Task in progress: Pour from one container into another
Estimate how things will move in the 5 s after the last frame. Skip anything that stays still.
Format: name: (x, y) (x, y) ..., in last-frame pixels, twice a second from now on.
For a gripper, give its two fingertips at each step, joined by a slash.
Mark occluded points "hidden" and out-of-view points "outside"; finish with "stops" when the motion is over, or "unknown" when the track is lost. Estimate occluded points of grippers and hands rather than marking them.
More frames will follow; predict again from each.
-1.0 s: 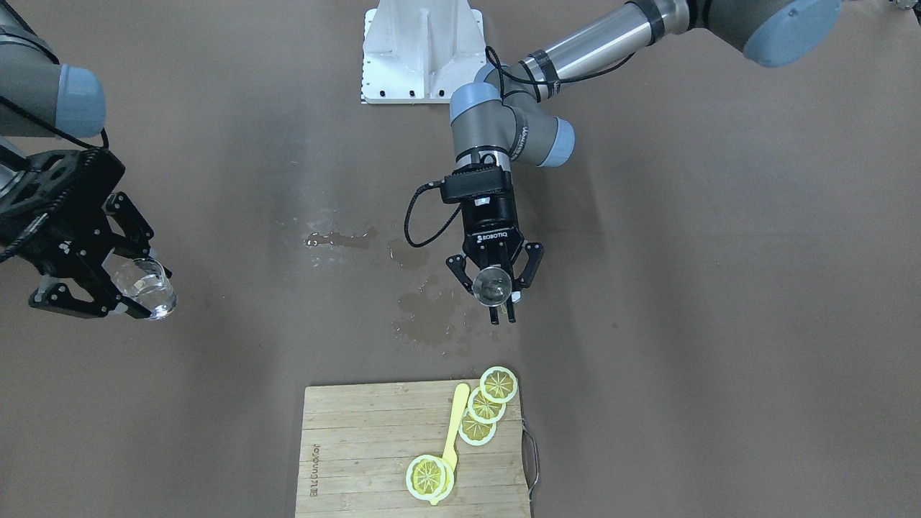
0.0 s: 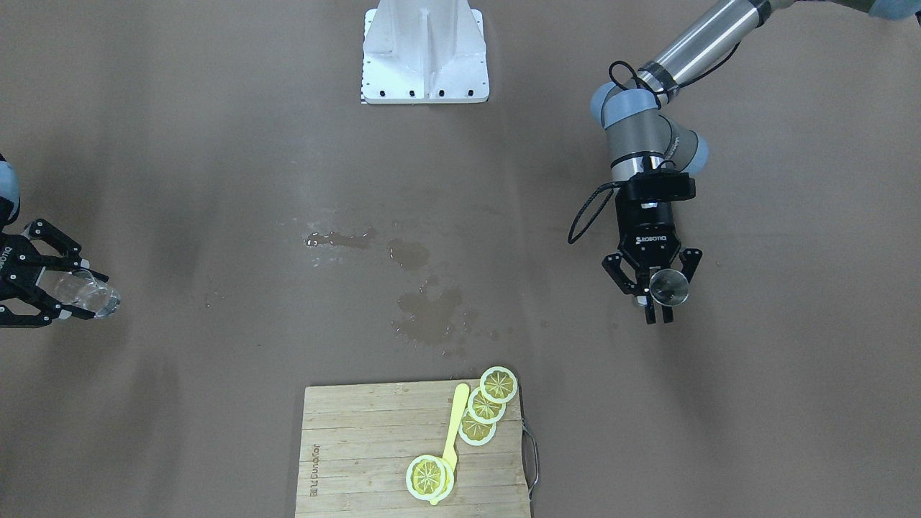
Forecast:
clear glass cup: (88, 295) (108, 306) (119, 310) (130, 312) (134, 318) (137, 325) (140, 332) stops
metal jigger: (663, 289) (720, 270) (731, 252) (734, 234) (732, 234) (729, 236) stops
robot's left gripper: (665, 325)/(651, 326) (730, 306)/(717, 308) (745, 266)/(734, 268) (746, 257)/(737, 261) (748, 260)/(739, 263) (745, 259)/(735, 263) (753, 244)/(710, 258) (747, 222)/(700, 232) (752, 204)/(702, 211) (714, 177)/(661, 182) (634, 170)/(577, 180)
robot's right gripper: (106, 283)/(94, 313) (124, 294)/(114, 322) (143, 313)/(134, 340) (145, 304)/(137, 331) (148, 303)/(141, 329) (150, 303)/(142, 329) (150, 295)/(138, 337) (151, 293)/(138, 340) (151, 292)/(137, 342) (144, 300)/(127, 350) (122, 317)/(97, 370)

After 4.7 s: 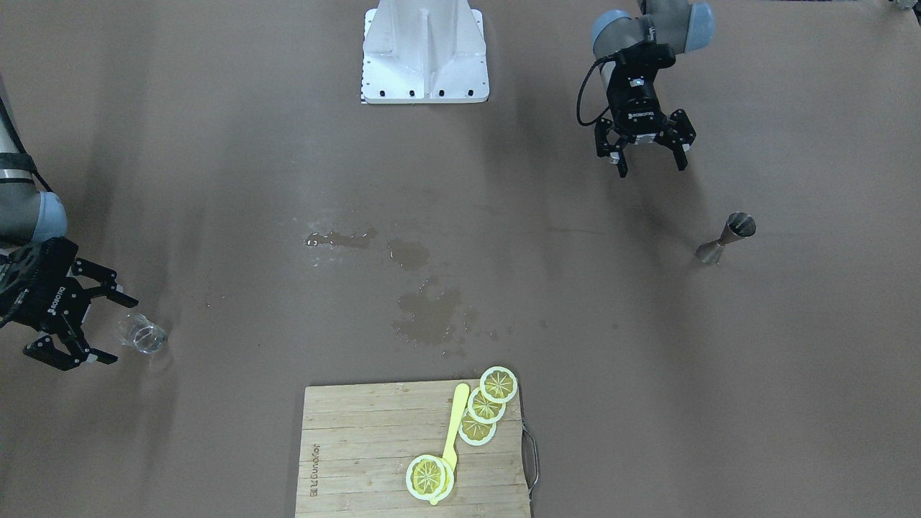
robot's left gripper: (683, 169)/(628, 176) (613, 173)/(556, 183) (627, 205)/(564, 216) (662, 240)/(596, 244) (712, 262)/(653, 260) (785, 292)/(728, 275) (890, 277)/(830, 253) outside outside outside outside
robot's right gripper: (136, 307)/(116, 358) (121, 321)/(91, 376) (112, 338)/(69, 396) (20, 383)/outside outside outside outside outside outside outside outside

